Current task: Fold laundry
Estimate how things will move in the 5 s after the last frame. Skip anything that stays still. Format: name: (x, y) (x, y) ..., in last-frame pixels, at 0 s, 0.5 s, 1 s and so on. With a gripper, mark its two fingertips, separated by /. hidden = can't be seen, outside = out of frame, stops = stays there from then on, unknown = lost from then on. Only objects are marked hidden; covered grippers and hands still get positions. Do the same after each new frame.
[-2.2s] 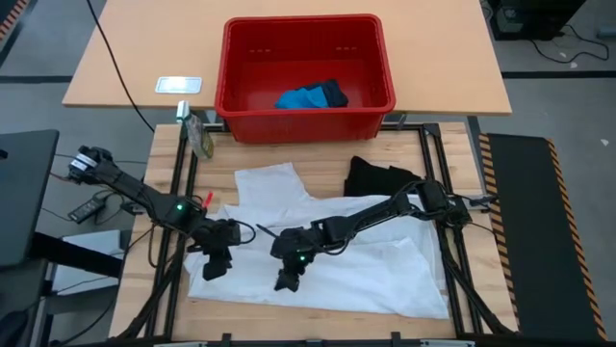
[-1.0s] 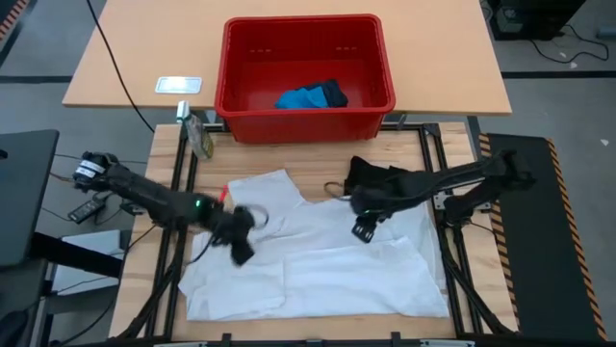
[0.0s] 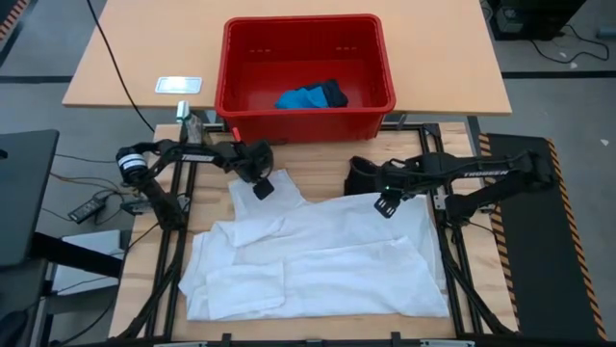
robot's left gripper: (258, 178)/(265, 188) (260, 182)/(261, 182) (260, 182)/(261, 183) (262, 181)/(263, 181) (258, 175)/(258, 175) (246, 175)/(246, 175) (250, 177)/(250, 177) (250, 185)/(250, 185) (244, 187)/(244, 187) (233, 182)/(233, 182) (236, 213)/(236, 213)
robot's right gripper: (384, 199)/(391, 191) (406, 190)/(414, 183) (414, 199)/(424, 195) (414, 201)/(422, 198) (418, 199)/(419, 199) (416, 198)/(416, 198) (411, 199)/(413, 197) (411, 196)/(415, 187) (409, 201)/(412, 194) (414, 198)/(414, 198) (420, 222)/(420, 222)

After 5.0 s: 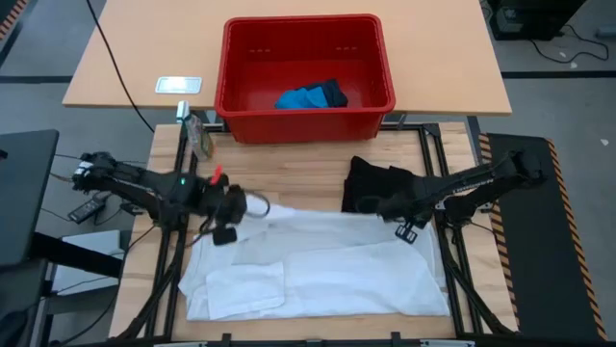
white t-shirt: (312, 261) (312, 267) (312, 273) stops
robot's left gripper: (236, 213)/(236, 213) (229, 267)/(229, 267) (233, 292)/(233, 293) (228, 278)/(230, 287) (238, 259)/(241, 268) (226, 273)/(228, 283) (230, 273)/(232, 283) (235, 265)/(238, 275) (233, 289)/(235, 299) (254, 274)/(259, 294) (258, 268)/(265, 286)
robot's right gripper: (420, 222)/(420, 222) (415, 266)/(415, 266) (421, 304)/(421, 304) (380, 297)/(386, 293) (275, 266)/(277, 259) (253, 279)/(254, 269) (252, 282)/(253, 272) (253, 286)/(254, 278) (267, 272)/(267, 271) (277, 261)/(277, 261) (271, 266)/(271, 266)

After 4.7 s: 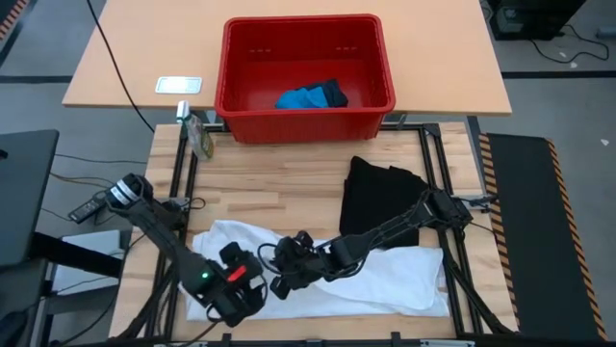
robot's left gripper: (256, 263)/(266, 284) (262, 272)/(264, 278) (246, 300)/(246, 300) (242, 323)/(242, 323) (243, 312)/(243, 312) (247, 307)/(247, 307) (233, 333)/(233, 333) (239, 293)/(239, 293) (260, 253)/(260, 253) (241, 233)/(244, 244) (252, 228)/(254, 247)
robot's right gripper: (271, 262)/(271, 262) (272, 265)/(272, 265) (275, 279)/(275, 279) (278, 303)/(278, 302) (277, 299)/(278, 299) (294, 294)/(294, 294) (285, 314)/(285, 314) (285, 290)/(285, 290) (299, 261)/(299, 261) (314, 256)/(321, 251) (306, 258)/(316, 247)

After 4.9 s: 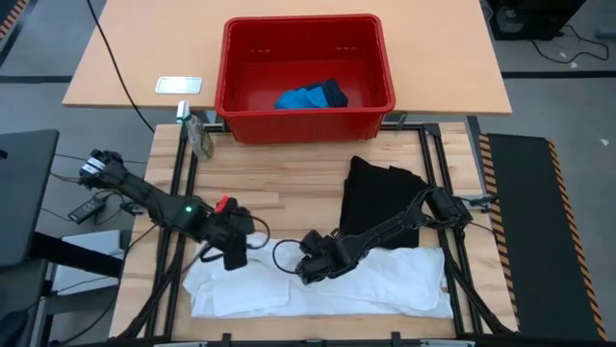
white t-shirt: (316, 276) (316, 276) (316, 276) (316, 276) (316, 276) (326, 276) (322, 266) (314, 254) (306, 241) stops
robot's left gripper: (248, 228)/(251, 245) (257, 243)/(257, 256) (236, 280)/(236, 280) (225, 290)/(226, 296) (232, 290)/(234, 295) (251, 266)/(251, 266) (254, 210)/(254, 211) (249, 189)/(249, 189) (269, 229)/(271, 235) (289, 273)/(289, 284) (336, 309)/(337, 322)
robot's right gripper: (307, 257)/(318, 247) (304, 266)/(311, 253) (309, 274)/(315, 260) (306, 283)/(312, 269) (337, 269)/(346, 259) (355, 314)/(363, 307) (343, 302)/(351, 295) (353, 247)/(361, 239) (365, 257)/(369, 246) (394, 285)/(390, 273) (404, 312)/(397, 301)

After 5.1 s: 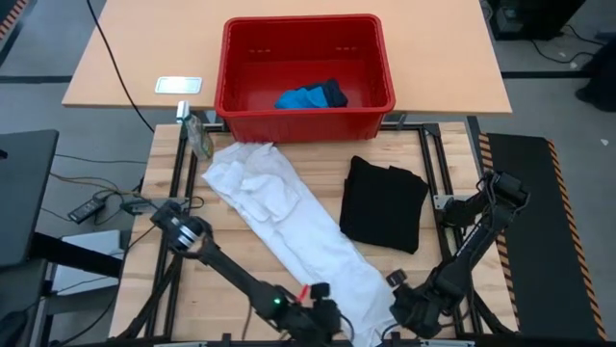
robot's left gripper: (342, 316)/(342, 329) (346, 317)/(343, 329) (348, 318)/(343, 329) (344, 320)/(341, 328) (337, 310)/(335, 317) (327, 298)/(319, 316) (338, 307)/(336, 312) (358, 333)/(358, 333) (352, 327)/(352, 327) (352, 327)/(352, 327) (358, 327)/(358, 327)
robot's right gripper: (403, 316)/(396, 304) (392, 316)/(386, 302) (390, 315)/(382, 301) (392, 307)/(387, 295) (385, 308)/(383, 301) (367, 292)/(367, 285) (374, 302)/(374, 296) (387, 313)/(387, 312) (415, 331)/(405, 319) (403, 328)/(391, 314) (400, 327)/(400, 327)

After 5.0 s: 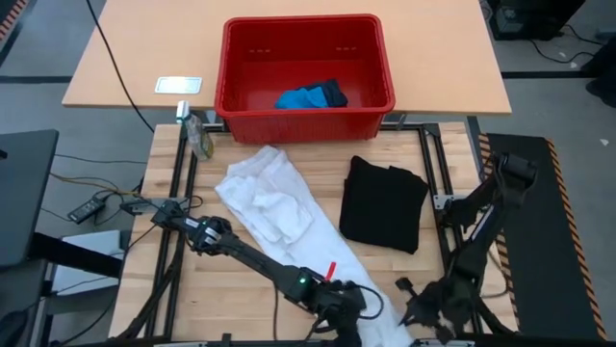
white t-shirt: (310, 249) (289, 229) (283, 224) (280, 220) stops
robot's left gripper: (358, 327)/(358, 327) (301, 274)/(301, 274) (295, 257)/(295, 257) (279, 240)/(279, 240) (259, 233)/(260, 233) (244, 220)/(256, 225) (249, 242)/(264, 245) (260, 250)/(273, 255) (285, 282)/(291, 295) (290, 306)/(294, 315) (295, 293)/(299, 301)
robot's right gripper: (400, 327)/(400, 327) (354, 265)/(354, 265) (319, 240)/(319, 240) (313, 231)/(313, 231) (303, 215)/(303, 214) (300, 205)/(306, 197) (318, 230)/(324, 221) (269, 213)/(270, 207) (304, 243)/(300, 233) (330, 286)/(321, 273) (332, 280)/(327, 266)

